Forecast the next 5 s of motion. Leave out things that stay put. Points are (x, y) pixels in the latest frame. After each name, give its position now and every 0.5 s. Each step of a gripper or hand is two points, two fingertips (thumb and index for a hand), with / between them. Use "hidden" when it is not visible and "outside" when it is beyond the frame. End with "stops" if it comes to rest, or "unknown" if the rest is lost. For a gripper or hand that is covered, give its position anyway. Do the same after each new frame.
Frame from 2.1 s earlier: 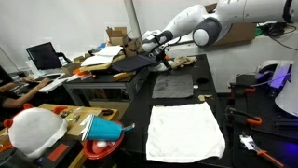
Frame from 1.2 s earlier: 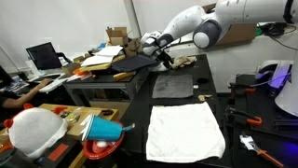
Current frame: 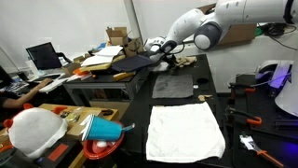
human hand on the right: (47, 81)/(52, 80) (47, 81)/(52, 80) (47, 81)/(53, 80) (47, 81)/(53, 80) (47, 81)/(53, 80) (47, 81)/(52, 80) (47, 81)/(52, 80) (46, 81)/(51, 80) (36, 84)/(41, 83) (36, 84)/(40, 83) (40, 82)/(45, 81)
human hand on the left: outside outside outside outside outside outside outside (7, 76)/(10, 73) (13, 83)/(17, 81) stops
gripper: (178, 64)/(178, 67) (175, 66)/(175, 66) (174, 65)/(174, 65) (172, 64)/(173, 64) (171, 64)/(172, 64) (171, 64)/(172, 64) (172, 64)/(172, 63) (174, 64)/(175, 64) (178, 65)/(179, 64) (178, 66)/(181, 63) (175, 62)/(183, 58)

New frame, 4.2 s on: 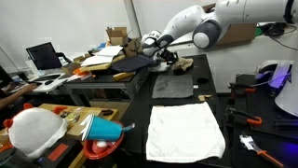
beige checked towel: (182, 64) (182, 64) (182, 65) (182, 65) (182, 65) (182, 65) (182, 65) (184, 66) (184, 65) (182, 63) (178, 58)
human hand on the right: (33, 85)/(37, 84) (37, 83)/(42, 82) (42, 82)/(47, 80) (46, 81)/(51, 79) stops
human hand on the left: (15, 85)/(20, 84) (14, 85)/(18, 83) (14, 84)/(17, 82) (15, 84)/(18, 83) (20, 85)/(25, 84) stops
gripper: (180, 64)/(180, 64) (176, 66)/(181, 62) (176, 58)/(184, 54) (176, 54)/(182, 53) (178, 58)/(181, 61) (184, 55)/(184, 59) (190, 57)/(186, 61) (195, 61)/(190, 64) (193, 63)/(192, 64) (187, 56)/(186, 56) (179, 47)/(179, 47)

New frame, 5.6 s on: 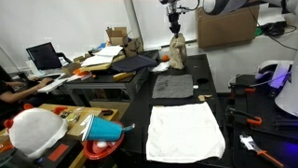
beige checked towel: (178, 52) (179, 45) (181, 41) (185, 51) (187, 58) (186, 61) (185, 64) stops
human hand on the right: (47, 80)/(52, 79) (42, 79)/(47, 77) (42, 77)/(47, 75) (43, 79)/(48, 77) stops
human hand on the left: (21, 85)/(25, 84) outside outside outside (33, 80)/(38, 78) stops
gripper: (177, 38)/(177, 38) (178, 30)/(178, 30) (179, 24)/(178, 24) (182, 33)/(182, 33) (188, 44)/(188, 44) (185, 43)/(184, 43) (181, 39)/(177, 43) (177, 46)/(173, 50) (171, 57)/(169, 60) (172, 63)/(169, 66) (175, 62)/(172, 67)

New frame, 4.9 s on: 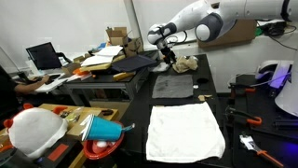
human hand on the left: (34, 80)/(39, 78) (34, 80)/(39, 78) (35, 79)/(39, 77) (34, 79)/(39, 77) (22, 85)/(27, 83) (20, 85)/(25, 84) (20, 85)/(25, 84) (20, 85)/(25, 84) (20, 85)/(25, 84) (19, 85)/(24, 84) outside

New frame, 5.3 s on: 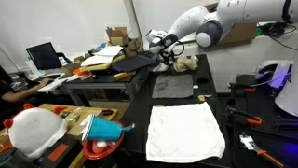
gripper: (175, 61)/(171, 66) (175, 59)/(171, 66) (176, 60)/(172, 66) (175, 63)/(174, 65) (174, 66)/(173, 67) (172, 68)/(172, 68) (175, 68)/(175, 68) (173, 67)/(173, 67) (171, 63)/(171, 63) (173, 61)/(171, 61) (180, 62)/(179, 63)

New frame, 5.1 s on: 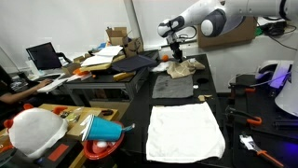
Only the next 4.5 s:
human hand on the right: (47, 81)/(53, 80) (47, 81)/(53, 80) (47, 81)/(53, 80) (47, 81)/(53, 80) (47, 81)/(53, 80) (47, 81)/(53, 80) (47, 80)/(53, 80) (45, 79)/(50, 77) (42, 78)/(46, 75) (42, 78)/(46, 76)
human hand on the left: outside outside outside outside outside outside (25, 71)/(28, 69) (29, 75)/(32, 72) (34, 79)/(38, 77) (34, 79)/(38, 77)
gripper: (182, 62)/(181, 63) (188, 64)/(188, 64) (189, 62)/(189, 62) (186, 63)/(186, 63) (187, 63)/(187, 63) (187, 60)/(187, 60) (187, 59)/(187, 59) (183, 57)/(181, 62) (177, 58)/(175, 66) (178, 62)/(177, 66)

